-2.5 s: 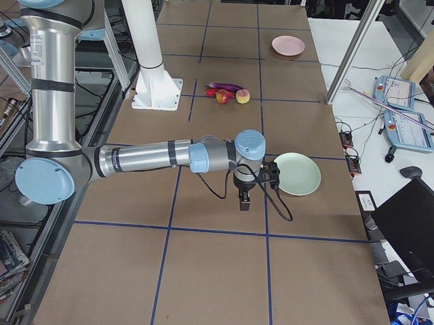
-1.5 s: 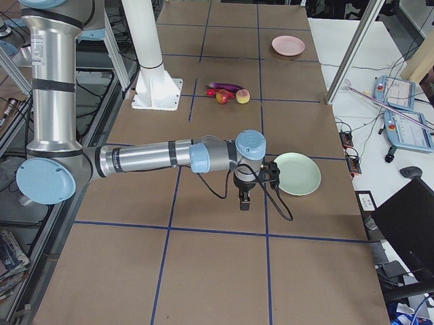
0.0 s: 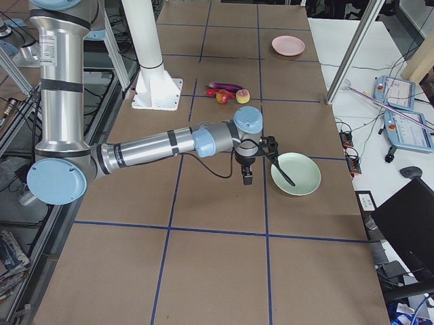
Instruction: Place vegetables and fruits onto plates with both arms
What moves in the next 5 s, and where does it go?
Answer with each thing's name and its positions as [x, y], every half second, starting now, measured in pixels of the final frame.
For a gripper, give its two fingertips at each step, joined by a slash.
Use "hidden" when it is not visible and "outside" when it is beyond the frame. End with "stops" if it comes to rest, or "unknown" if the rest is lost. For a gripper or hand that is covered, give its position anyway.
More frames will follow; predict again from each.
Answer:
red-yellow pomegranate: [222, 97] [222, 97] [222, 97] [222, 97] [222, 97] [223, 97] [234, 108] [254, 130] [273, 151] [288, 166] [296, 174]
robot's left gripper: outside outside outside outside outside outside outside outside outside outside/[242, 1] outside/[242, 3]
robot's right gripper: [243, 163]/[247, 183] [243, 117]/[241, 133] [230, 92]/[226, 105] [225, 88]/[219, 99] [226, 89]/[219, 99] [226, 92]/[220, 101] [228, 94]/[222, 102] [244, 104]/[240, 113] [272, 139]/[271, 150] [286, 166]/[287, 177] [288, 169]/[288, 182]

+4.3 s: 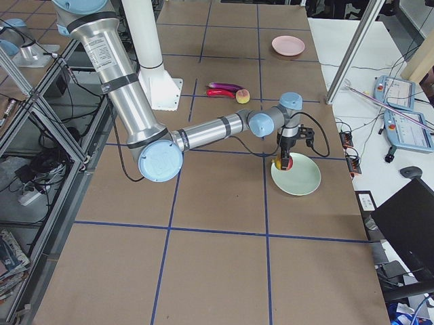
red-yellow pomegranate: [283, 162] [292, 170] [301, 178] [303, 181] [300, 179] [297, 177] [298, 178] [303, 181] [307, 183] stops
purple eggplant: [226, 87] [226, 87] [226, 87] [226, 87] [226, 87] [226, 87] [226, 87] [227, 87] [228, 88] [242, 73] [257, 58]
robot's left gripper: outside/[242, 1] outside/[242, 1] [247, 4]/[243, 9] [249, 32]/[245, 35] [238, 64]/[233, 67] [225, 79]/[219, 86] [226, 83]/[220, 91] [228, 85]/[223, 93] [232, 83]/[229, 90] [232, 85]/[231, 88] [255, 63]/[255, 66]
robot's right gripper: [282, 157]/[283, 168] [287, 170]/[287, 181] [291, 167]/[292, 183] [297, 166]/[297, 184] [294, 166]/[294, 184] [290, 164]/[291, 183] stops

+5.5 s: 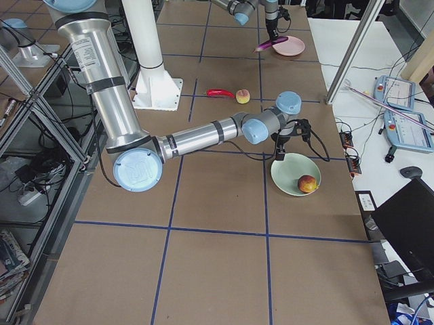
yellow-pink peach: [243, 96] hidden [243, 96] [243, 96] [243, 96] [243, 96] [250, 98] [260, 101] [276, 125] [294, 152] [294, 167]
purple eggplant: [271, 43] [282, 40] [284, 41] stops
robot's left gripper: [271, 39]/[273, 42] [280, 37]/[283, 39] [281, 36]/[286, 41] [279, 34]/[285, 40] [278, 34]/[284, 39] [279, 34]/[285, 39] [279, 34]/[285, 39] [278, 37]/[284, 42] [269, 51]/[275, 56] [263, 59]/[269, 64] [257, 65]/[261, 70]
robot's right gripper: [274, 139]/[276, 157] [260, 110]/[260, 126] [249, 94]/[246, 108] [244, 89]/[240, 101] [244, 88]/[239, 99] [244, 89]/[239, 100] [243, 93]/[239, 101] [255, 96]/[252, 105] [282, 120]/[280, 130] [294, 152]/[294, 162] [293, 159]/[293, 171]

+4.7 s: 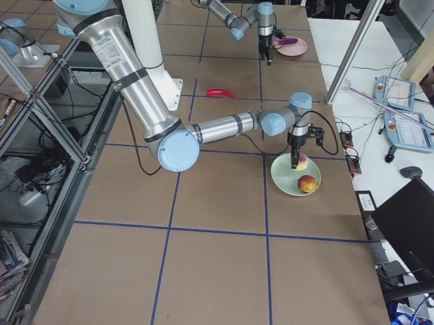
yellow-pink peach: [300, 162] [291, 170] [282, 176] [285, 164] stops
red chili pepper: [220, 93] [220, 93] [220, 93] [220, 93] [220, 93] [220, 93] [232, 83] [257, 63] [282, 44] [292, 41] [293, 45]
robot's left gripper: [262, 60]/[268, 65] [252, 70]/[256, 74] [239, 79]/[241, 85] [229, 83]/[227, 91] [222, 87]/[220, 94] [220, 89]/[219, 94] [222, 86]/[221, 88] [251, 60]/[252, 61] [278, 43]/[280, 44] [290, 38]/[291, 39] [289, 33]/[296, 38]
robot's right gripper: [294, 157]/[294, 167] [294, 158]/[295, 172] [302, 157]/[305, 173] [301, 158]/[303, 175] [299, 158]/[302, 175] [299, 158]/[301, 175] [297, 156]/[298, 174] [293, 154]/[294, 172] [287, 156]/[288, 174] stops

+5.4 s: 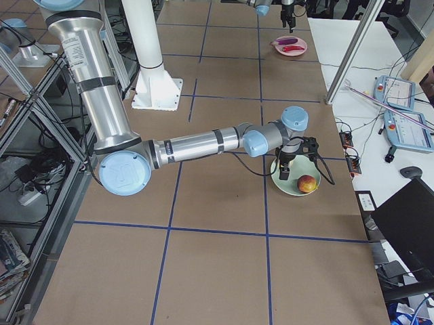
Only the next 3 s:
robot's left gripper: [284, 27]/[290, 33] [276, 8]/[276, 14] outside outside stops
robot's right gripper: [282, 159]/[282, 178] [276, 178]/[277, 199] [263, 196]/[264, 220] [249, 199]/[249, 223] [243, 200]/[243, 224] [233, 199]/[233, 223] [234, 197]/[234, 220]

